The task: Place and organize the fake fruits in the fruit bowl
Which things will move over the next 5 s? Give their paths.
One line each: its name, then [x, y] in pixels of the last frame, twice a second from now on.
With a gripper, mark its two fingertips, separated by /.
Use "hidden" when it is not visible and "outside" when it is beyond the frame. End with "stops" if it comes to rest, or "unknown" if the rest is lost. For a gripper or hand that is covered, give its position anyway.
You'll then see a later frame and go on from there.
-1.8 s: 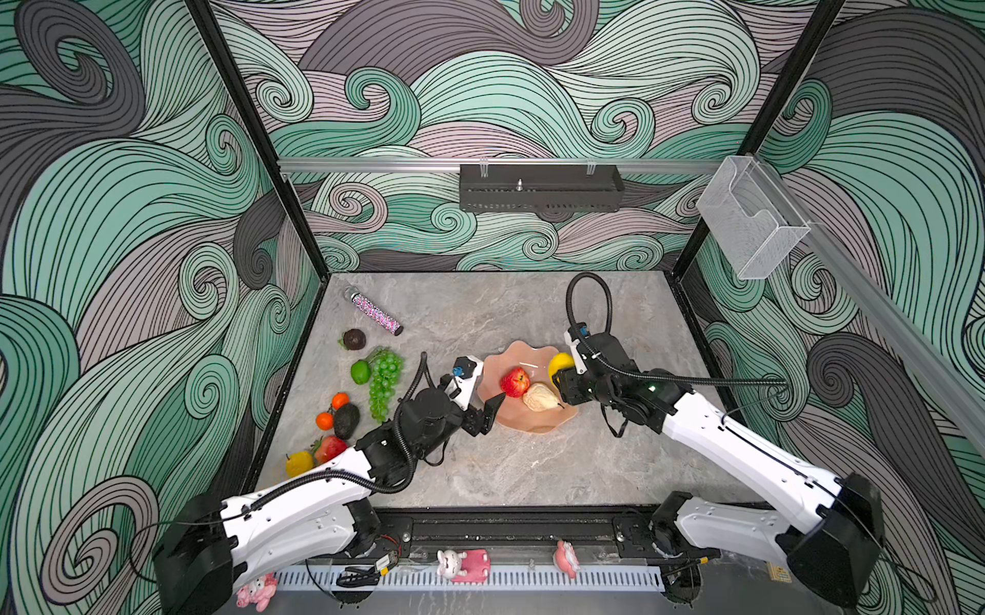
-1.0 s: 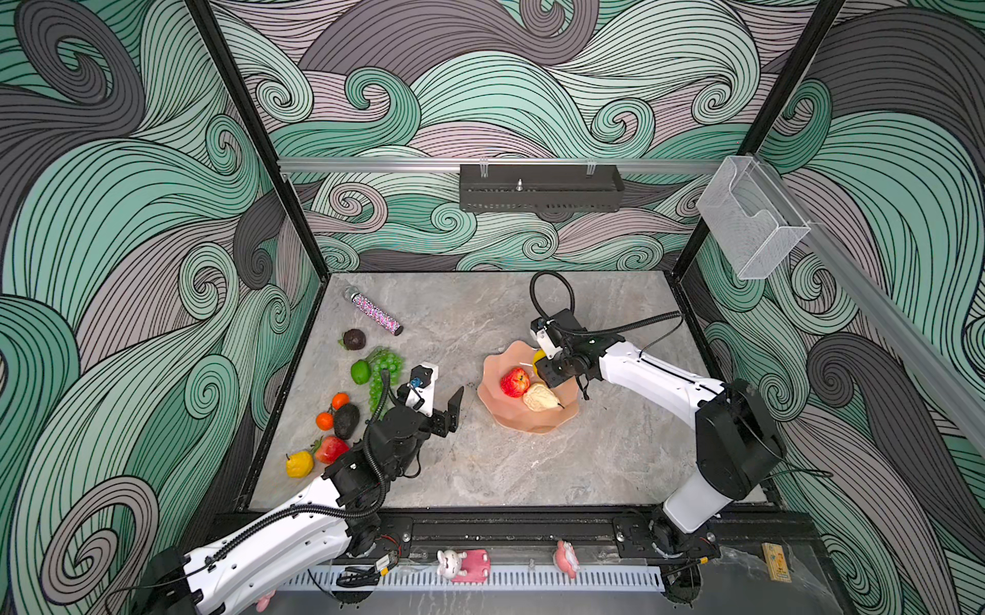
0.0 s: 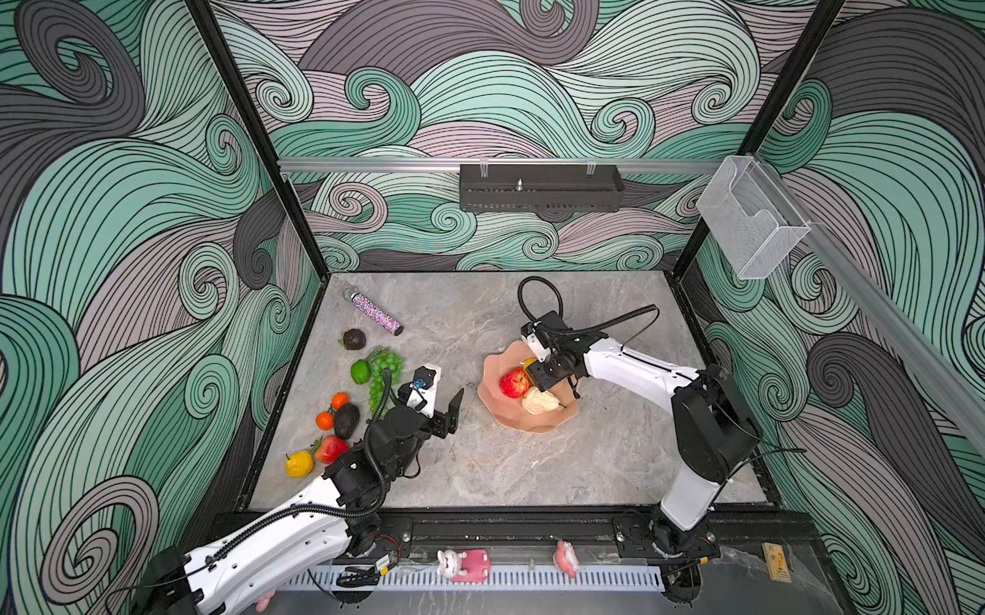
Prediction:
robot's left gripper: [430, 378]/[463, 390] [427, 379]/[462, 391] [429, 374]/[464, 378] [364, 380]/[401, 362] [348, 358]/[372, 332] [346, 354]/[363, 329] [350, 352]/[365, 329] [350, 347]/[364, 327] [351, 350]/[363, 333] [349, 349]/[362, 335] [384, 319]/[402, 307]
robot's right gripper: [534, 379]/[555, 365] [538, 369]/[563, 355] [573, 396]/[606, 386] [575, 425]/[608, 419] [566, 430]/[597, 422] [560, 432]/[589, 422] [558, 432]/[587, 422] [559, 431]/[587, 420] [558, 431]/[586, 421] [558, 431]/[586, 421] [571, 421]/[603, 417]

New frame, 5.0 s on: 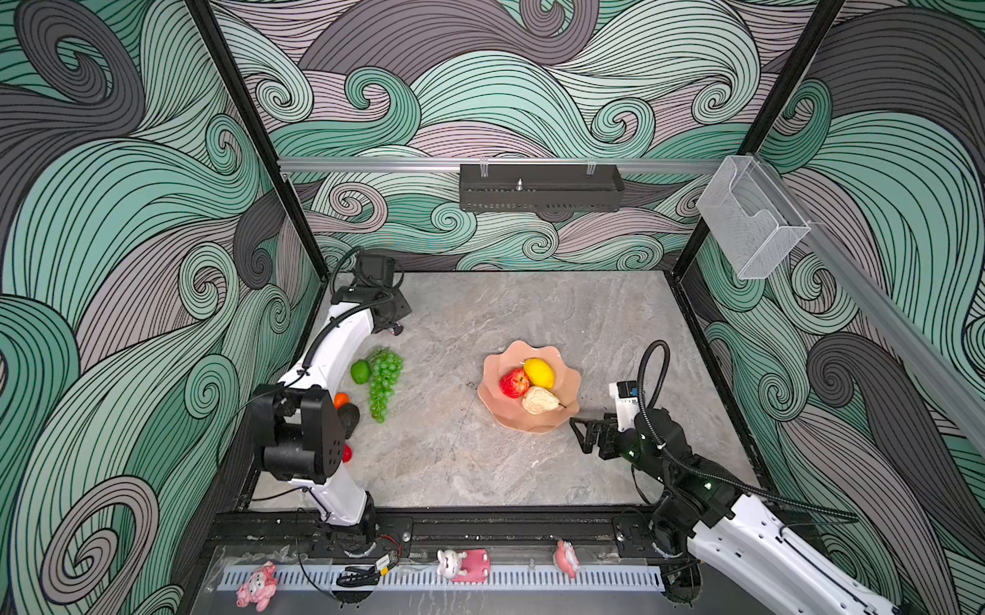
dark purple mangosteen: hidden hidden [520, 400] [536, 429] [541, 436] [543, 437] [543, 435] [547, 425] [538, 398] [512, 375] [500, 384]
robot's left gripper: [384, 319]/[402, 307] [464, 364]/[484, 366] [513, 396]/[528, 414] [529, 418]/[539, 442] [537, 421]/[546, 447] [537, 421]/[547, 446] [536, 419]/[545, 444] [523, 404]/[544, 442] [454, 359]/[491, 380] [402, 366]/[443, 367] [394, 367]/[435, 365]
robot's right gripper: [571, 421]/[603, 417] [574, 416]/[606, 418] [563, 412]/[585, 414] [557, 411]/[573, 413] [553, 410]/[564, 413] [552, 412]/[559, 413] [550, 412]/[553, 412] [553, 404]/[556, 404] [550, 377]/[553, 377] [517, 356]/[520, 355] [500, 368]/[503, 367]

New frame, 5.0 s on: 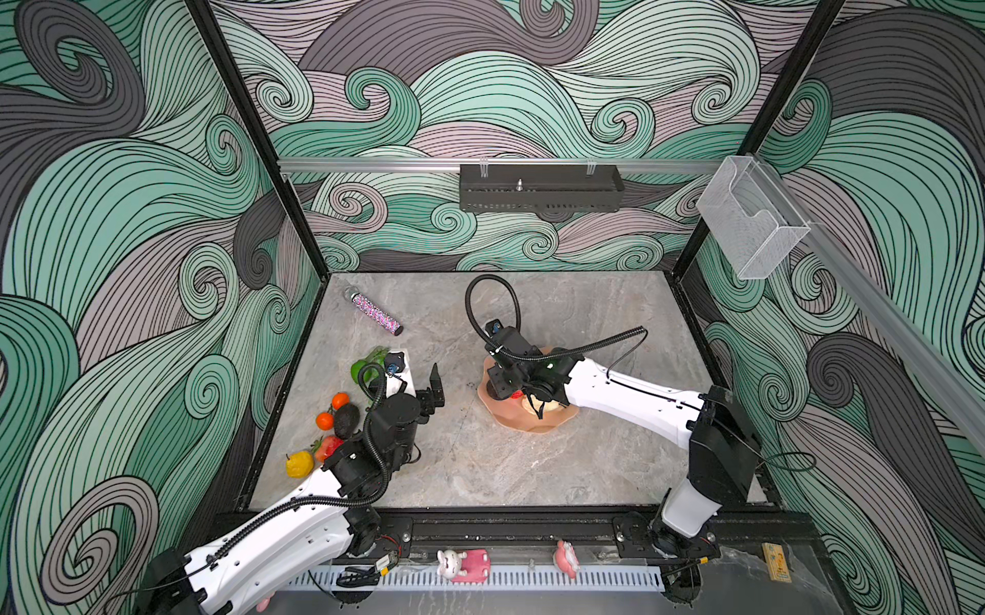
dark purple mangosteen: [500, 384] hidden hidden hidden hidden hidden hidden hidden [522, 407] stops
robot's left gripper: [394, 367]/[435, 365] [393, 368]/[434, 365] [392, 368]/[433, 364] [393, 368]/[434, 365] [393, 368]/[433, 365] [392, 368]/[433, 365] [389, 369]/[430, 365] [389, 369]/[430, 365] [397, 373]/[437, 368] [365, 397]/[407, 383] [313, 430]/[351, 401]
robot's right gripper: [500, 368]/[503, 367] [498, 379]/[501, 377] [498, 382]/[501, 380] [510, 381]/[512, 379] [516, 387]/[518, 386] [517, 390]/[521, 388] [524, 394]/[528, 392] [520, 392]/[532, 388] [529, 399]/[554, 389] [567, 422]/[598, 411] [568, 439]/[601, 428]

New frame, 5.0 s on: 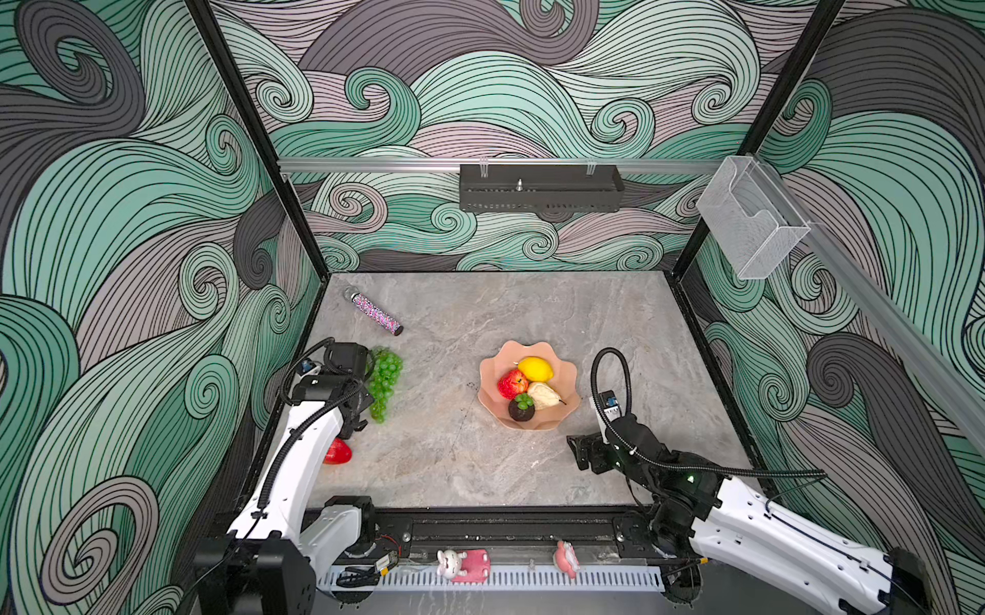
red strawberry: [331, 450] [331, 450] [331, 450] [331, 450] [331, 450] [331, 450] [337, 447] [337, 442] [358, 412] [414, 405] [477, 407]
robot's left gripper: [313, 430]/[351, 401] [310, 446]/[344, 412] [312, 467]/[341, 430] [316, 469]/[338, 436] [318, 467]/[337, 435] [321, 467]/[336, 438] [328, 463]/[340, 437] [328, 458]/[339, 435] [340, 416]/[355, 396] [417, 373]/[437, 366] [489, 381]/[506, 391]
robot's right gripper: [568, 439]/[601, 428] [563, 442]/[594, 431] [562, 443]/[593, 432] [560, 442]/[592, 431] [560, 443]/[591, 432] [560, 442]/[591, 431] [560, 442]/[591, 431] [560, 440]/[591, 430] [565, 439]/[597, 430] [564, 431]/[596, 424] [561, 410]/[592, 405]

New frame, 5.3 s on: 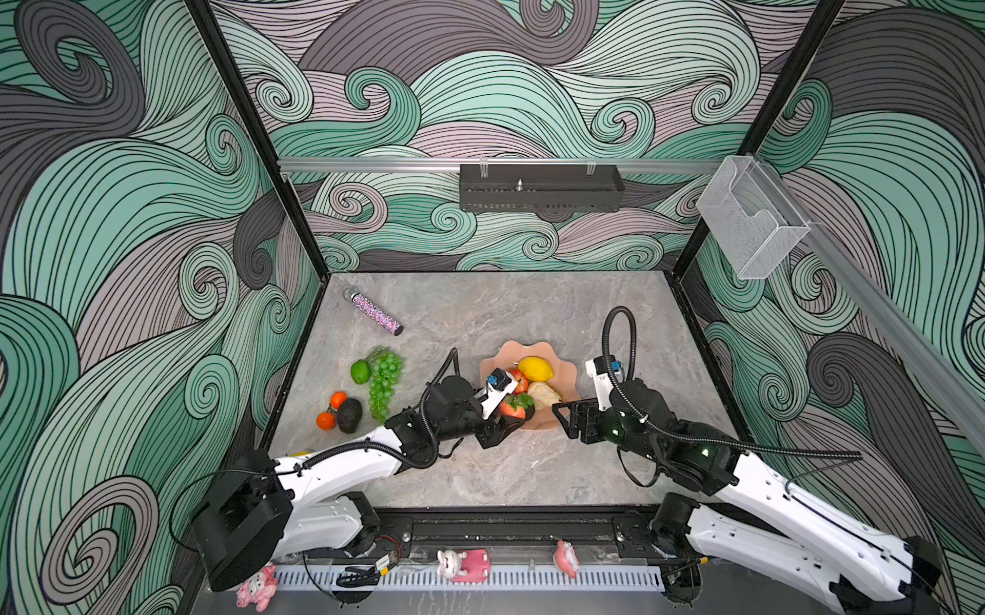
red strawberry: [516, 407] [520, 418] [523, 426] [523, 426] [523, 426] [538, 409] [550, 388] [551, 366] [525, 355] [517, 354] [512, 354]
robot's left gripper: [510, 403]/[523, 421] [522, 416]/[531, 438] [523, 419]/[532, 442] [524, 419]/[532, 442] [522, 416]/[533, 439] [511, 397]/[533, 434] [478, 374]/[510, 401] [415, 366]/[454, 368] [396, 373]/[436, 367] stops
robot's right gripper: [554, 407]/[580, 404] [539, 408]/[552, 405] [525, 412]/[535, 410] [523, 414]/[529, 413] [522, 412]/[524, 412] [534, 405]/[535, 405] [558, 373]/[560, 373] [554, 350]/[555, 350] [521, 340]/[522, 340] [510, 336]/[512, 336] [511, 342]/[513, 342]

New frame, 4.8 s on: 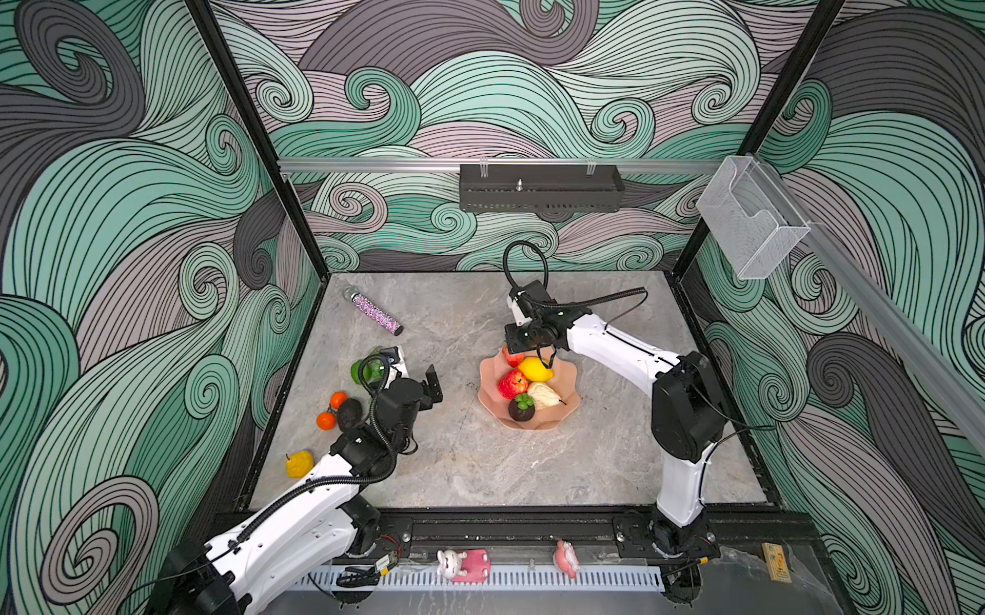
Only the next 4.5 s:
robot's left gripper: [392, 374]/[432, 367] [392, 375]/[432, 368] [392, 375]/[431, 367] [391, 377]/[430, 369] [396, 376]/[435, 370] [405, 384]/[443, 377] [347, 419]/[389, 397] [334, 420]/[372, 395] [337, 419]/[371, 405] [340, 418]/[366, 409]
robot's right gripper: [511, 341]/[512, 340] [510, 349]/[513, 348] [507, 352]/[515, 350] [506, 346]/[522, 342] [533, 354]/[554, 349] [575, 411]/[603, 407] [576, 429]/[606, 424] stops

